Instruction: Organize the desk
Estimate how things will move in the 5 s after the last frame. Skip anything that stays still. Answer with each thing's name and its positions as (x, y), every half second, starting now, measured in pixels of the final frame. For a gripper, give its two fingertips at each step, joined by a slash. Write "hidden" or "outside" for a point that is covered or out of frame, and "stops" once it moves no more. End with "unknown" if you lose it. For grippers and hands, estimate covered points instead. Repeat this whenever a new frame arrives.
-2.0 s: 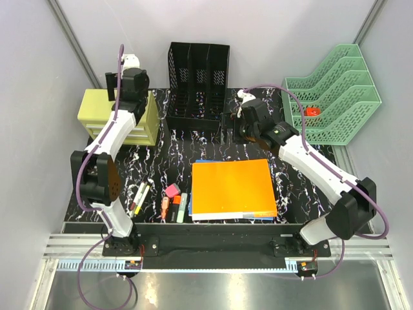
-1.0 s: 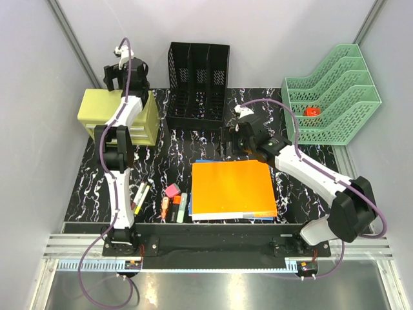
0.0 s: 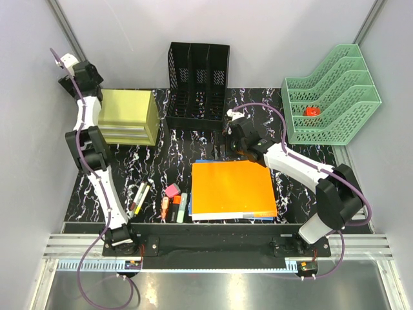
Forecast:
yellow-green drawer box: (119, 118) (125, 119) (137, 140) (137, 144) (137, 147) (129, 152) (128, 155) (128, 155) (129, 153) (129, 151) (128, 144)
robot's left gripper: (75, 89)/(91, 76) (96, 93)/(112, 86) (112, 112)/(127, 107) (114, 118)/(129, 114) (112, 120)/(128, 114) (98, 130)/(115, 122) (97, 133)/(114, 124) (92, 136)/(106, 124) (91, 137)/(104, 123) (87, 138)/(100, 124) (82, 136)/(98, 125)
robot's right gripper: (213, 154)/(232, 152) (212, 152)/(232, 150) (198, 133)/(217, 133) (179, 127)/(197, 129) (176, 138)/(195, 139) (160, 122)/(178, 126) (175, 126)/(195, 127) (171, 170)/(189, 164) (156, 173)/(173, 165) (156, 152)/(172, 147) (152, 145)/(168, 143)

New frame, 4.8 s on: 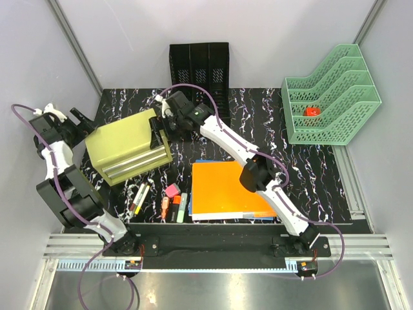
robot's left gripper: (84, 137)/(98, 124) (80, 136)/(97, 126) (87, 139)/(104, 130) (98, 142)/(115, 136) (100, 138)/(117, 131) (110, 131)/(128, 129) (104, 129)/(122, 125) (103, 130)/(121, 125) (111, 128)/(129, 125) (113, 124)/(133, 123) (115, 121)/(134, 120)
robot's right gripper: (151, 147)/(167, 143) (152, 133)/(166, 135) (148, 124)/(159, 130) (149, 139)/(158, 147) (151, 136)/(157, 145) (152, 133)/(154, 142) (153, 135)/(155, 144) (153, 131)/(153, 140) (153, 129)/(151, 136) (154, 134)/(153, 136) (166, 138)/(166, 140)

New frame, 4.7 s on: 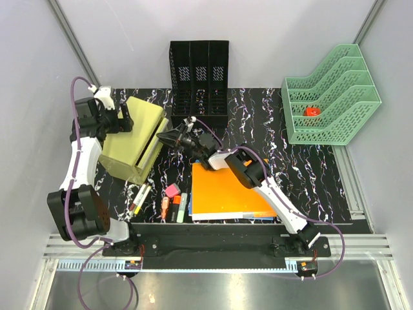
yellow-green drawer box: (132, 140) (134, 141) (136, 141) (137, 142) (137, 142) (137, 142) (137, 142) (137, 141) (143, 130) (140, 128) (140, 128)
robot's left gripper: (113, 123)/(133, 123) (115, 121)/(134, 120) (114, 122)/(134, 121) (118, 135)/(140, 137) (132, 152)/(152, 156) (138, 162)/(157, 167) (129, 169)/(147, 176) (124, 175)/(142, 180) (120, 157)/(139, 159) (112, 151)/(133, 162) (121, 171)/(136, 186)
robot's right gripper: (157, 135)/(157, 137) (172, 140)/(171, 142) (180, 156)/(183, 165) (186, 151)/(195, 155) (191, 156)/(201, 159) (194, 158)/(203, 161) (195, 161)/(205, 164) (195, 162)/(205, 165) (197, 162)/(206, 164) (212, 110)/(225, 114) (222, 112)/(235, 114)

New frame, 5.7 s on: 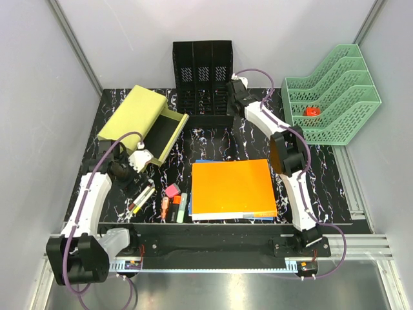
black file holder: (204, 85) (243, 86) stops
robot's left gripper: (123, 177)/(137, 192) (131, 182)/(142, 198) (138, 184)/(147, 200) (143, 183)/(151, 196) (136, 196)/(143, 209) (138, 201)/(141, 205) (139, 189)/(139, 189) (137, 198)/(142, 206) (139, 194)/(144, 202) (140, 196)/(143, 200) (141, 193)/(141, 193)
robot's right gripper: (234, 112)/(234, 112) (269, 116)/(269, 116) (272, 114)/(283, 117) (284, 96)/(296, 101) (285, 96)/(296, 101) (288, 93)/(298, 98) (286, 96)/(296, 100) (283, 104)/(294, 108) stops

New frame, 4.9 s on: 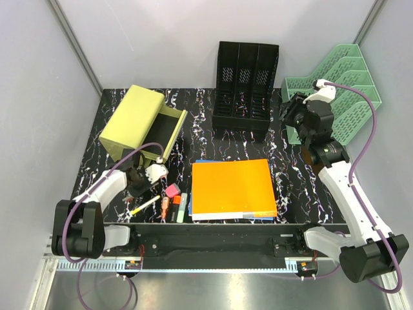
white marker with dark red cap: (137, 193) (137, 192) (132, 178) (142, 147) (158, 133) (162, 140) (164, 140) stops
white marker with yellow cap: (146, 205) (146, 205) (146, 205) (146, 205) (146, 205) (146, 205) (146, 205) (146, 205) (146, 204) (144, 200) (145, 194)
robot's left gripper: (140, 192)/(142, 195) (141, 192)/(141, 192) (137, 178)/(137, 178) (145, 148)/(145, 148) (160, 132)/(161, 132) (159, 127)/(165, 131) (151, 138)/(160, 148) (143, 196)/(147, 209) (145, 202)/(148, 214) (142, 199)/(146, 207) (143, 202)/(144, 203)

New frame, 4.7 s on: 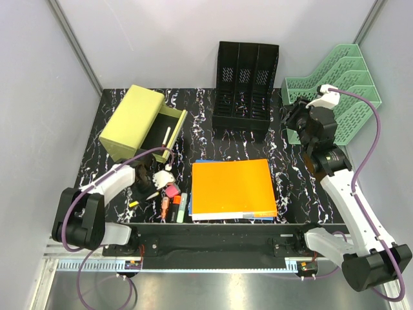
white marker with yellow cap: (144, 200) (147, 186) (159, 150) (165, 124) (162, 133) (161, 132) (161, 132) (160, 132) hidden hidden hidden
robot's left gripper: (143, 201)/(144, 202) (146, 180)/(147, 181) (161, 144)/(162, 145) (165, 122)/(166, 123) (154, 124)/(166, 129) (113, 101)/(129, 105) (110, 118)/(124, 119) (113, 116)/(126, 118) (116, 115)/(128, 119) stops
robot's right gripper: (285, 106)/(294, 109) (285, 106)/(294, 109) (285, 107)/(294, 110) (285, 108)/(294, 111) (281, 109)/(290, 112) (211, 127)/(219, 126) (189, 133)/(196, 133) (177, 139)/(183, 139) (155, 133)/(161, 134) (147, 139)/(153, 142) (158, 143)/(165, 148)

